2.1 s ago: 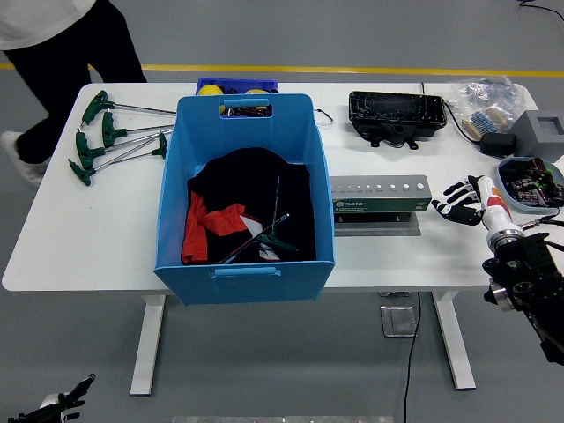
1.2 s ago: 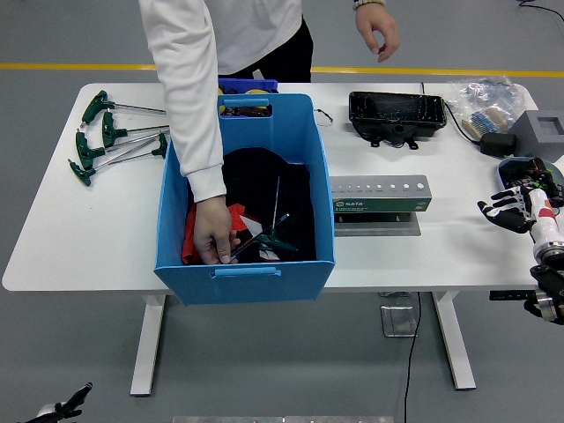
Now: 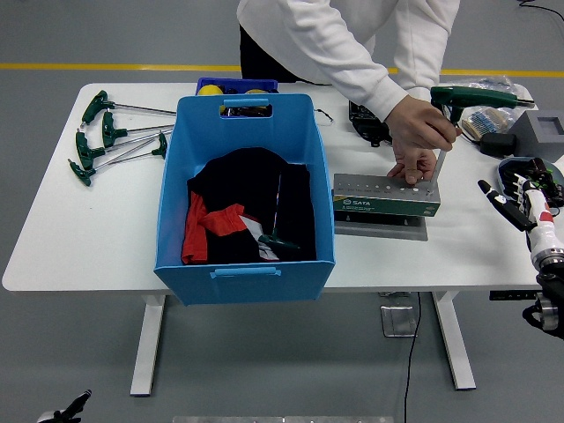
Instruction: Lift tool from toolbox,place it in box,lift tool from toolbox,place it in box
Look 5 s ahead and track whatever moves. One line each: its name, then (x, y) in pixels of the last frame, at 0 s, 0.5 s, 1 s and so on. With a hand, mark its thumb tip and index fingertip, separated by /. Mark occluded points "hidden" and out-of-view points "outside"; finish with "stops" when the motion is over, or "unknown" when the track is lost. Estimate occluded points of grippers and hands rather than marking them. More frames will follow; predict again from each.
large green T-handle hex key: (467, 122) (468, 139) stops
small green T-handle hex key: (278, 223) (278, 223) (274, 197) (313, 148) (381, 142) (384, 161) stops
right robot hand: (479, 182)/(504, 175) (500, 174)/(516, 167) (499, 173)/(515, 167) (489, 170)/(502, 165) (499, 173)/(501, 160) (547, 201)/(534, 157) (559, 210)/(539, 163) (559, 201)/(541, 170) (562, 198)/(551, 173) (562, 189)/(554, 174) outside
left robot hand: (90, 392)/(80, 420) (90, 392)/(80, 420) (89, 396)/(80, 421) (89, 403)/(80, 421) (94, 406)/(84, 421) (96, 407)/(87, 421) (101, 404)/(90, 421) (112, 402)/(101, 421) (119, 409)/(108, 421) (102, 419)/(93, 421) outside
human hand on the left: (455, 135)/(449, 148) (455, 167)/(449, 177) (282, 187)/(267, 192) (316, 153)/(305, 160) (376, 150)/(371, 159) (377, 170)/(372, 179) (344, 125)/(337, 135) (267, 40)/(260, 50) (211, 7)/(203, 13) outside outside
human hand on the right: (412, 182)/(425, 179) (448, 167)/(458, 174) (440, 168)/(445, 179) (440, 168)/(444, 182) (437, 171)/(445, 187) (430, 176)/(446, 199) (424, 177)/(445, 197) (417, 176)/(443, 190) stops

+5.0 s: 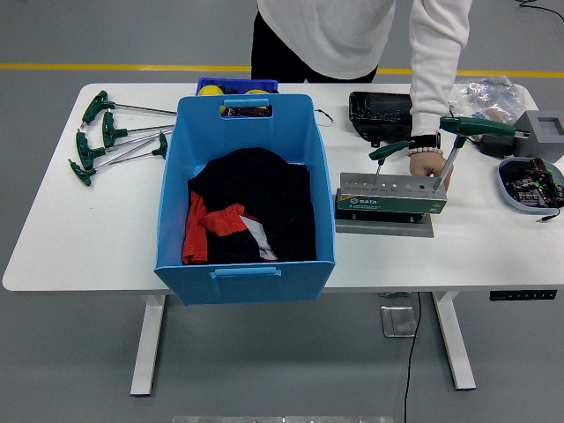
large green T-handle hex key: (466, 140) (466, 140) (466, 140) (466, 140) (466, 140) (466, 140) (466, 140) (466, 140) (466, 140) (468, 136) (471, 127)
right robot hand: outside (535, 152)/(558, 82) (465, 135)/(486, 60) (437, 125)/(457, 81) (438, 138)/(458, 106) (440, 142)/(468, 115) (440, 143)/(470, 116) (441, 144)/(472, 118) (445, 139)/(476, 118) (448, 137)/(479, 113) (451, 128)/(483, 100)

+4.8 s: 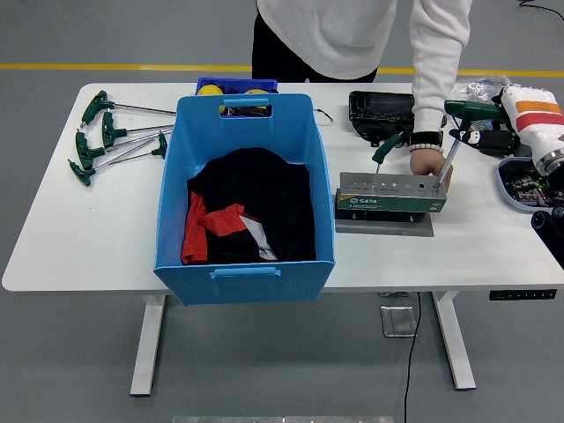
large green T-handle hex key: (471, 130) (473, 121) (476, 108) (487, 85) (479, 38) (416, 13) (330, 82) (264, 159) (239, 205) (226, 252) (213, 253)
right robot hand: (450, 132)/(482, 106) (452, 122)/(484, 93) (456, 104)/(490, 74) (472, 86)/(504, 56) (465, 42)/(494, 13) (400, 14)/(433, 1) (318, 87)/(345, 58) (257, 167)/(275, 124) (240, 201)/(248, 156) (254, 205)/(250, 153) (285, 193)/(285, 146)
human hand on the left: outside outside outside outside outside (214, 46)/(209, 48) (229, 76)/(215, 77) (242, 99)/(223, 103) (242, 99)/(227, 107) (241, 99)/(223, 103) (233, 92)/(211, 92)
human hand on the right: (418, 176)/(445, 190) (415, 176)/(442, 190) (416, 175)/(441, 190) (425, 173)/(449, 190) (392, 161)/(416, 174) (360, 167)/(381, 174) (357, 170)/(375, 175) (363, 171)/(377, 175) (367, 170)/(379, 175) (363, 170)/(377, 175) (361, 170)/(375, 175)

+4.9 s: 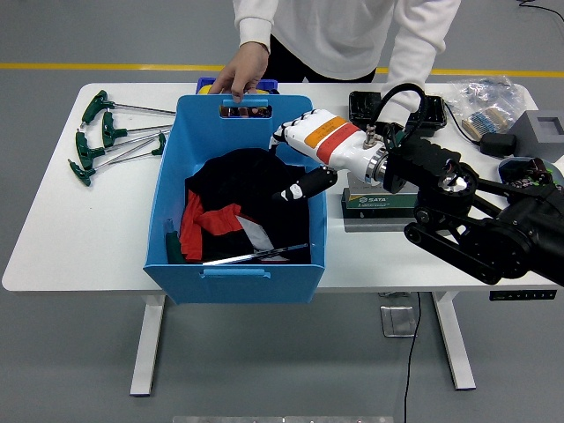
small green T-handle hex key: (389, 159) (389, 159) (389, 160) (389, 160) (389, 160) (387, 162) (388, 164) (391, 166) (393, 166) (391, 155) (389, 143)
right robot hand: (273, 197)/(271, 150) (331, 174)/(338, 133) (383, 153)/(400, 116) (396, 145)/(423, 106) (354, 171)/(361, 119) (341, 192)/(350, 160) (363, 201)/(379, 173) (372, 205)/(394, 180) (375, 204)/(397, 179) (370, 187)/(394, 164) (367, 163)/(394, 143)
human hand on the left: (237, 100)/(214, 99) (217, 61)/(199, 63) (206, 29)/(193, 33) (226, 24)/(214, 24) (232, 29)/(220, 30) (231, 28)/(219, 30) (231, 28)/(219, 30) (232, 29)/(220, 31) (232, 30)/(221, 32) stops

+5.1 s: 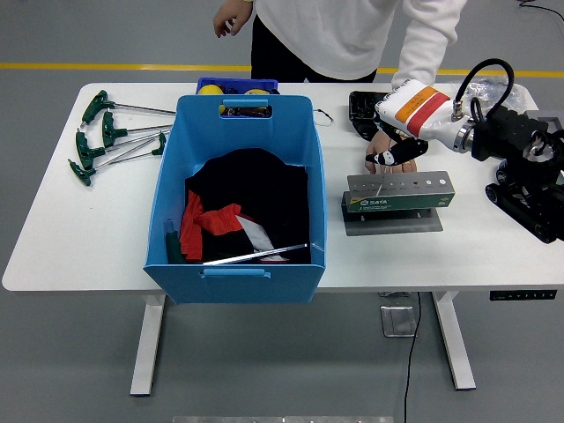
small green T-handle hex key: (389, 141) (378, 91) (309, 106) (275, 169) (276, 191) (285, 210) stops
right robot hand: (367, 158)/(394, 138) (361, 106)/(386, 85) (285, 121)/(309, 95) (251, 180)/(260, 151) (268, 200)/(250, 165) (272, 196)/(235, 140) (305, 172)/(278, 107) (367, 139)/(370, 74) (472, 122)/(485, 82) (553, 166)/(545, 147) (562, 167)/(553, 150)
human hand on the left: (233, 34)/(223, 36) (227, 24)/(218, 26) outside outside outside outside outside outside outside outside outside
human hand on the right: (371, 172)/(386, 174) (367, 168)/(383, 172) (276, 57)/(288, 62) outside outside outside outside outside outside outside outside

